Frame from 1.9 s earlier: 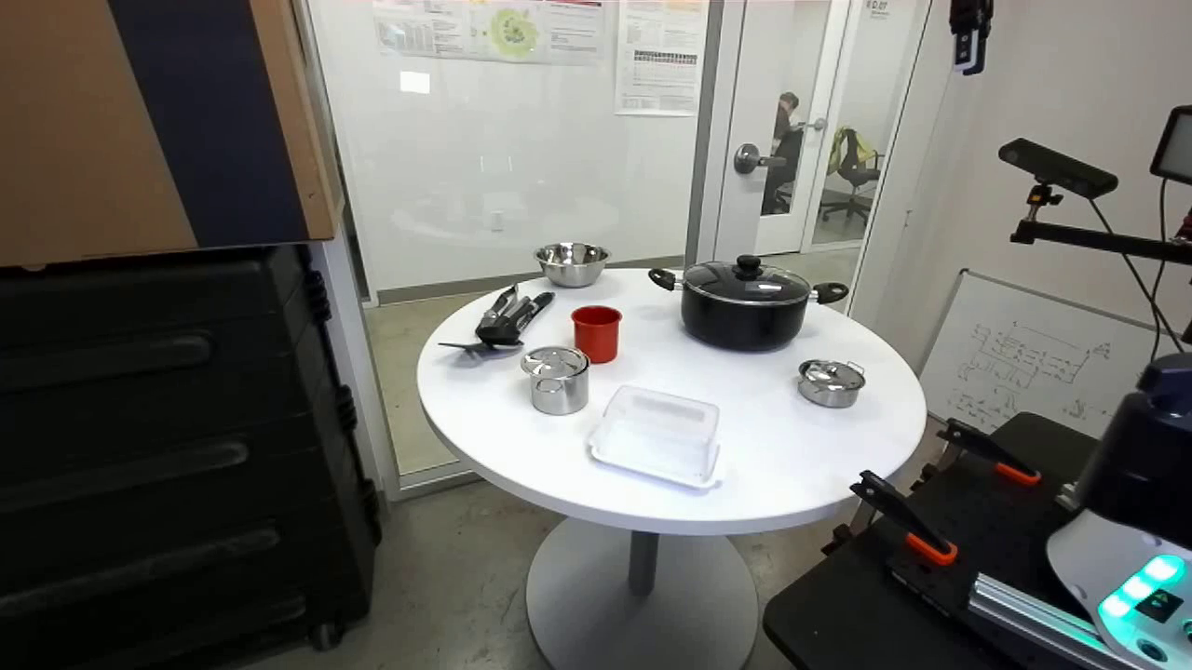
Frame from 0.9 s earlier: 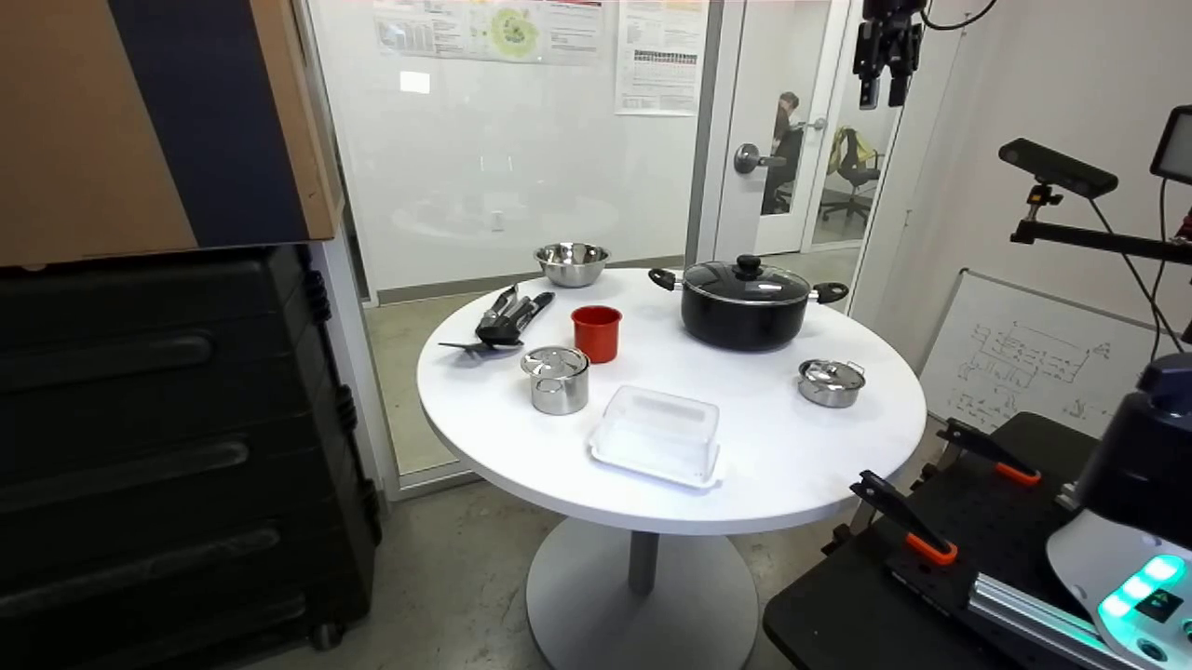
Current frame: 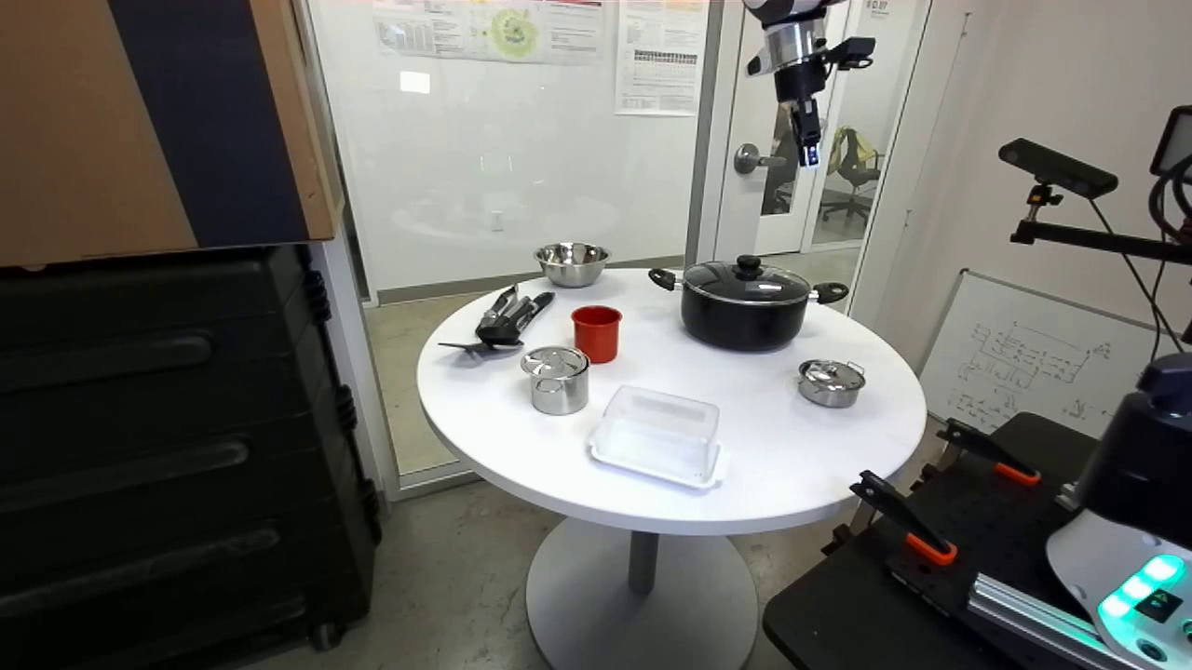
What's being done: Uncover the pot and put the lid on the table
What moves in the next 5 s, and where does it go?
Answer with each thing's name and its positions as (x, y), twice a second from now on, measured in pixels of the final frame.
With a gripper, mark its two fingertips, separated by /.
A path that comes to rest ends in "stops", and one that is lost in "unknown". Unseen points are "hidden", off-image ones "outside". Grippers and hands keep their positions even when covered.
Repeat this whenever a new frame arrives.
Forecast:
gripper: (810, 165)/(816, 169) (805, 165)/(812, 169) (788, 193)/(799, 199) (781, 231)/(792, 242) (779, 231)/(789, 242) (764, 234)/(774, 249) (759, 246)/(769, 260) (752, 248)/(761, 263) (751, 251)/(759, 264) (750, 263)/(755, 271) (750, 262)/(754, 270)

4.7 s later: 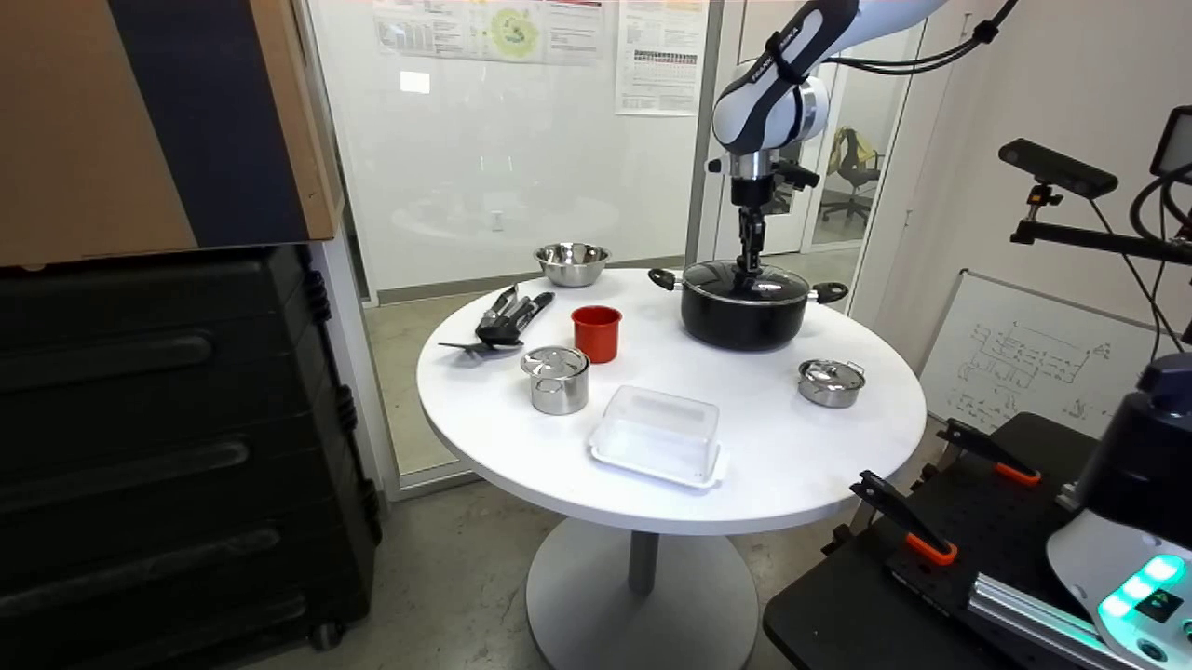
glass pot lid with black knob: (745, 281) (743, 271) (738, 273) (733, 277) (744, 296) (759, 320) (734, 335) (707, 349) (693, 365) (695, 376) (695, 378)
gripper: (750, 263)/(755, 271) (749, 255)/(753, 263) (747, 226)/(754, 233) (731, 250)/(745, 257) (733, 273)/(753, 278) (748, 296)/(774, 300) (723, 309)/(748, 317) (701, 324)/(720, 334) (689, 340)/(705, 351) (689, 350)/(706, 361) (685, 344)/(713, 362)

